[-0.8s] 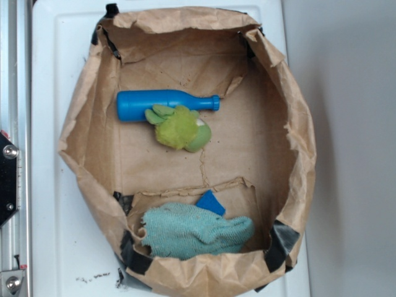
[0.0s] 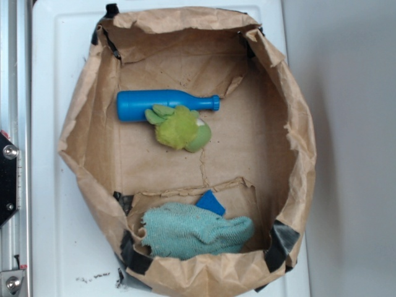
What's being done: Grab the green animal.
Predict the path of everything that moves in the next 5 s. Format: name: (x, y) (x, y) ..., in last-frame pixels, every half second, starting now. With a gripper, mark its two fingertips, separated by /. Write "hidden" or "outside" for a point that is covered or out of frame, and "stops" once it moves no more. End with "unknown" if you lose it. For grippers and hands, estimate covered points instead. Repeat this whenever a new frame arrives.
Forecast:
green plush animal: (181, 128) (181, 128) (181, 128) (181, 128) (181, 128) (181, 128) (181, 128) (181, 128) (172, 140) (163, 152) (163, 150)
black robot gripper: outside outside outside (162, 104)/(138, 161) (196, 111)/(171, 163) (207, 114)/(183, 164) (207, 114)/(184, 164) (207, 113)/(186, 162) (190, 114)/(173, 166) (175, 115)/(159, 167) (178, 111)/(162, 162)

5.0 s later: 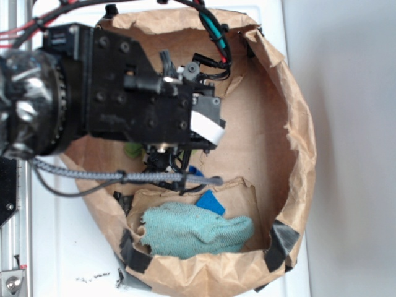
green plush animal: (163, 150) (164, 150) (165, 150) (166, 150) (166, 150) (166, 150) (165, 152) (170, 153) (173, 160) (171, 165) (174, 172)
blue plastic bottle: hidden hidden hidden (166, 118) (166, 118) (164, 118) (162, 116) (162, 116) (161, 115) (158, 115) (155, 116)
black robot gripper: (178, 111)/(162, 162) (176, 115)/(155, 165) (175, 118)/(149, 168) (174, 120)/(145, 169) (179, 116)/(153, 166) (178, 125)/(147, 168) (176, 128)/(145, 168) (174, 133)/(148, 170) (170, 142)/(148, 174) (165, 150)/(147, 178) (166, 157)/(155, 184)

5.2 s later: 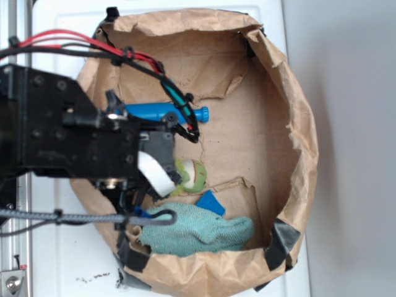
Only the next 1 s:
green plush animal: (177, 175) (198, 156) (219, 137)
black robot gripper: (167, 160)/(159, 187) (191, 141)/(183, 169) (215, 122)/(206, 150)

